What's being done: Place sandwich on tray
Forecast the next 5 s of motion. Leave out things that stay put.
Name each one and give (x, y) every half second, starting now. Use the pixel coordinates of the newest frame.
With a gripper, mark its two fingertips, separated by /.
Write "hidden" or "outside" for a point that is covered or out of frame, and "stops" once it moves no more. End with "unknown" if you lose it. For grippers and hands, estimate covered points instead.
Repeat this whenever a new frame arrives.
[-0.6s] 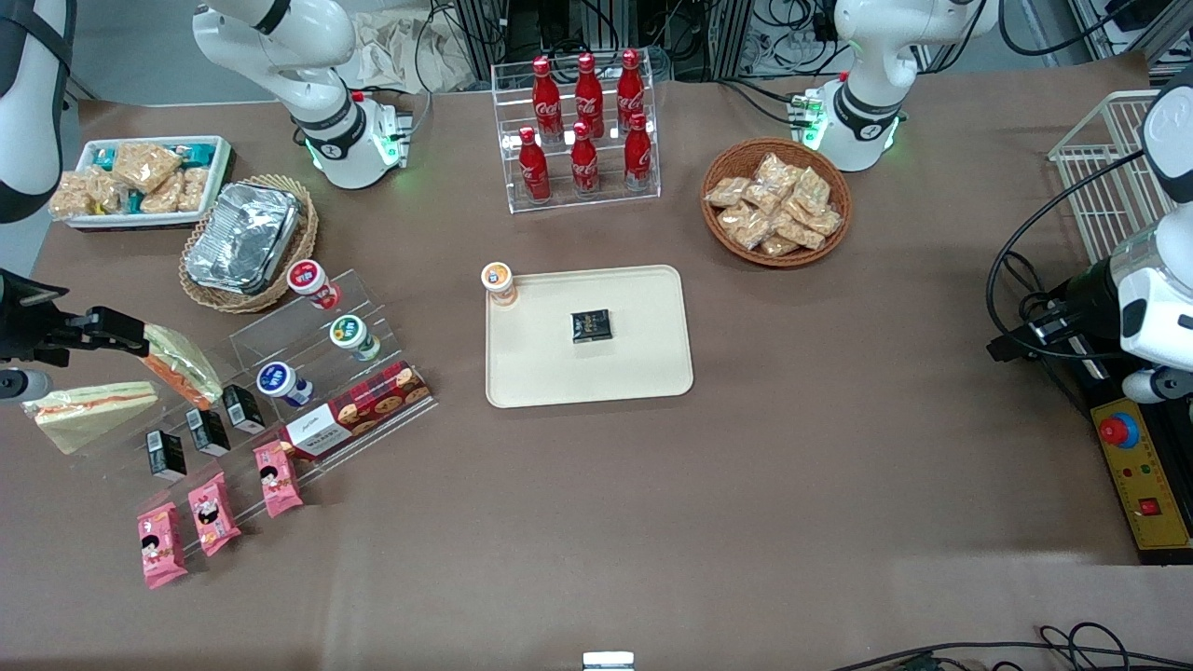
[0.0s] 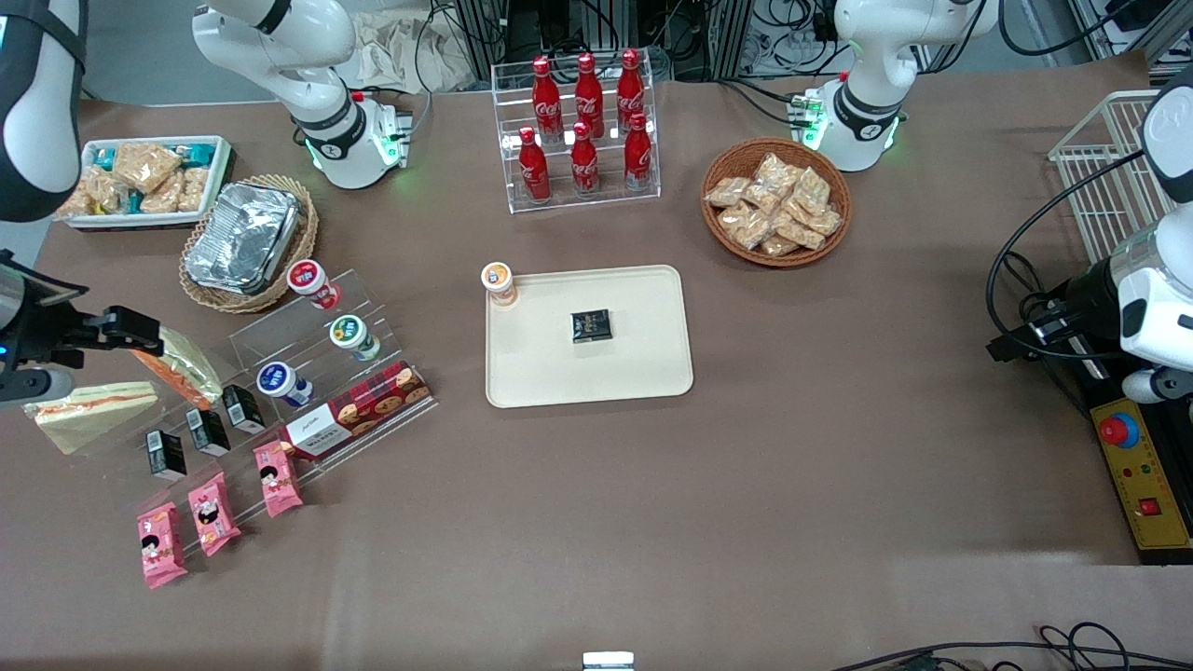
wrapped triangular sandwich: (89, 412) (89, 412) (89, 412) (89, 412) (89, 412) (89, 412) (89, 412) (83, 413) (59, 419) (35, 425) (124, 429)
gripper: (85, 360)/(158, 349) (94, 356)/(166, 352) (65, 347)/(129, 367) outside/(37, 398) outside (15, 400)/(23, 453) (36, 395)/(45, 446) (55, 407)/(62, 436) (52, 417)/(57, 432) outside (72, 434)/(83, 439)

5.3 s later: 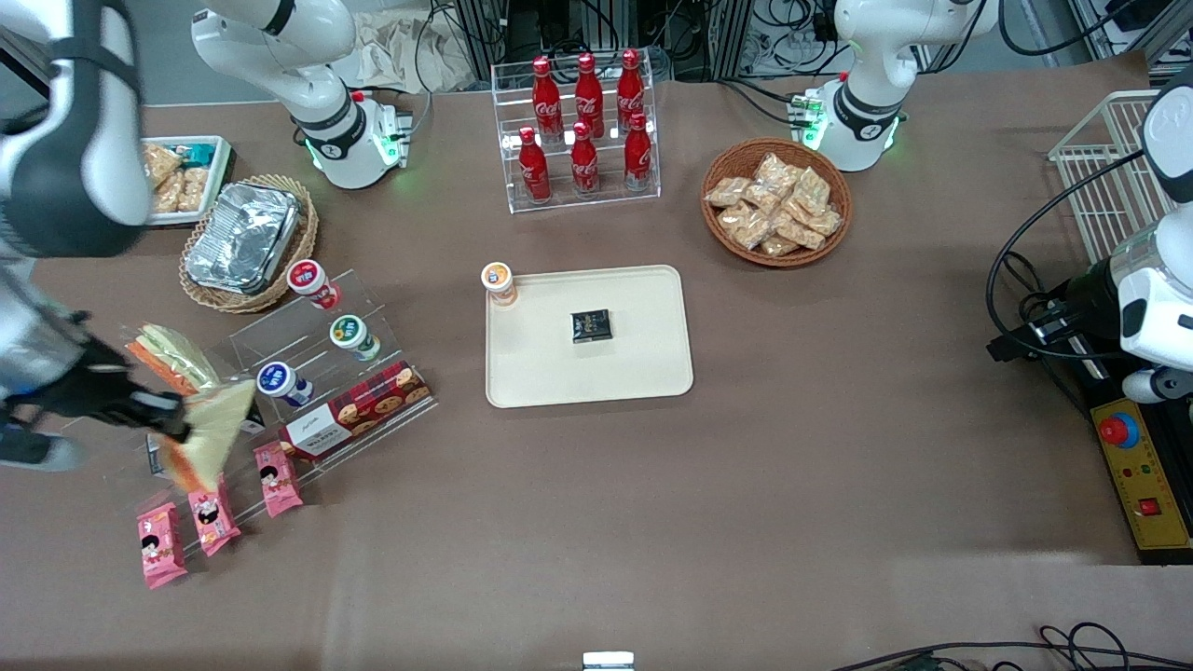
wrapped triangular sandwich: (207, 431) (369, 458) (513, 427) (549, 398) (579, 369) stops
gripper: (175, 434)/(188, 436) (343, 438)/(357, 434) (491, 412)/(501, 404) (573, 379)/(579, 370) (599, 360)/(603, 351) (600, 362)/(602, 353) (599, 365)/(601, 354) (596, 379)/(602, 339) (597, 372)/(603, 326) (561, 354)/(573, 303) (421, 391)/(453, 337)

